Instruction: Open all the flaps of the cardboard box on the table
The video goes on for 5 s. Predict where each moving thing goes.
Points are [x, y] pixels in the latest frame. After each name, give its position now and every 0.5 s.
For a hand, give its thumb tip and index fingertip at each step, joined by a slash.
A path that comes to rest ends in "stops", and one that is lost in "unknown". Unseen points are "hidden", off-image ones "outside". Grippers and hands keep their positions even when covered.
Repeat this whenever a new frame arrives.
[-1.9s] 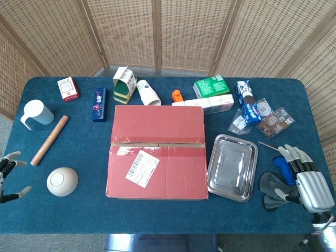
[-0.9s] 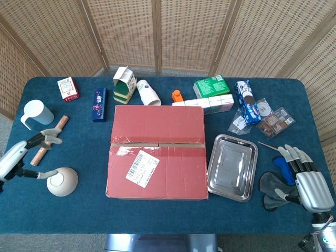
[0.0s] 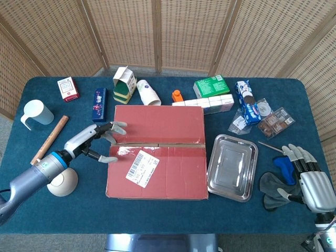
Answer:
red cardboard box: [158, 152] [158, 152] [158, 152] [158, 152] [158, 161] stops
left robot hand: [117, 159]/[125, 133] [120, 164]/[130, 138] [121, 174]/[135, 145] [121, 206]/[147, 170] [120, 236]/[152, 201] [113, 237]/[145, 202] [106, 208]/[125, 174] [54, 178]/[56, 148] [40, 188]/[39, 159] [34, 191]/[31, 163] [30, 187]/[26, 159]
right robot hand: [277, 190]/[283, 147] [277, 190]/[282, 148] [277, 190]/[282, 148] [277, 191]/[280, 149] [277, 191]/[280, 149] [276, 191]/[279, 149] [276, 190]/[279, 149] [276, 190]/[278, 149] [273, 184]/[278, 143] [258, 166]/[261, 123] [220, 163]/[212, 120]

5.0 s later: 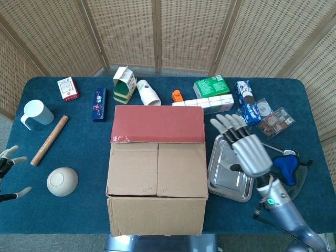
red cardboard box: [158, 162] [158, 162] [158, 162] [158, 161] [158, 157] [158, 154] stops
left robot hand: [30, 187]/[26, 159] [29, 186]/[24, 156] [29, 186]/[24, 156] [29, 186]/[24, 156] [26, 186]/[20, 156] [24, 185]/[17, 155] [24, 185]/[18, 155] [26, 186]/[21, 156] [30, 187]/[26, 157] [33, 187]/[30, 157] [40, 180]/[37, 149]
right robot hand: [220, 163]/[212, 120] [194, 155]/[181, 117] [189, 142]/[178, 103] [185, 118]/[177, 77] [184, 95]/[174, 52] [184, 85]/[172, 43] [188, 83]/[176, 38] [205, 85]/[195, 38] [236, 99]/[231, 55] [251, 129]/[243, 87] [268, 159]/[263, 119]

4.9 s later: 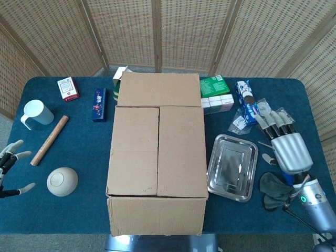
red cardboard box: [158, 154] [158, 154] [158, 154] [158, 154] [158, 154] [158, 154] [158, 154] [159, 154] [164, 154] stops
left robot hand: [35, 184]/[31, 153] [59, 165]/[61, 131] [99, 158]/[108, 124] [138, 157]/[155, 124] [156, 158]/[176, 126] [164, 155]/[186, 121] [178, 149]/[201, 114] [201, 143]/[224, 108] [216, 140]/[239, 106] [214, 137]/[237, 102] [190, 139]/[207, 116]
right robot hand: [264, 155]/[256, 115] [288, 174]/[292, 133] [295, 176]/[304, 135] [298, 178]/[310, 136] [297, 179]/[310, 136] [297, 179]/[310, 137] [299, 180]/[312, 137] [299, 180]/[313, 137] [298, 181]/[312, 138] [297, 182]/[309, 139] [295, 182]/[307, 139]

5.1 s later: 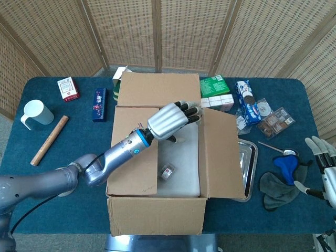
red cardboard box: [165, 154] [165, 154] [165, 154] [165, 154] [165, 154] [165, 154] [165, 154] [165, 154] [163, 154] [158, 153] [157, 153]
left robot hand: [184, 140]/[200, 119] [167, 156]/[182, 145] [166, 164]/[177, 153] [172, 168]/[184, 156] [170, 168]/[178, 157] [167, 168]/[169, 157] [163, 167]/[161, 156] [153, 160]/[150, 148] [131, 152]/[130, 142] [105, 148]/[104, 137] [84, 152]/[83, 142]
right robot hand: [295, 182]/[306, 139] [293, 182]/[303, 139] [293, 182]/[304, 139] [293, 182]/[304, 139] [294, 182]/[305, 139] [294, 182]/[306, 139] [295, 182]/[307, 139] [293, 183]/[305, 141] [290, 186]/[300, 143] [287, 188]/[295, 145] [285, 190]/[292, 147]

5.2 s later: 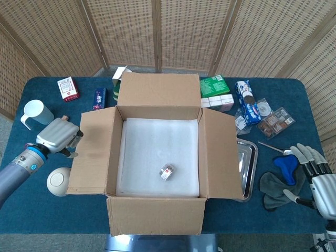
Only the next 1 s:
left robot hand: [77, 154]/[75, 145] [62, 145]/[70, 106] [35, 154]/[28, 113]

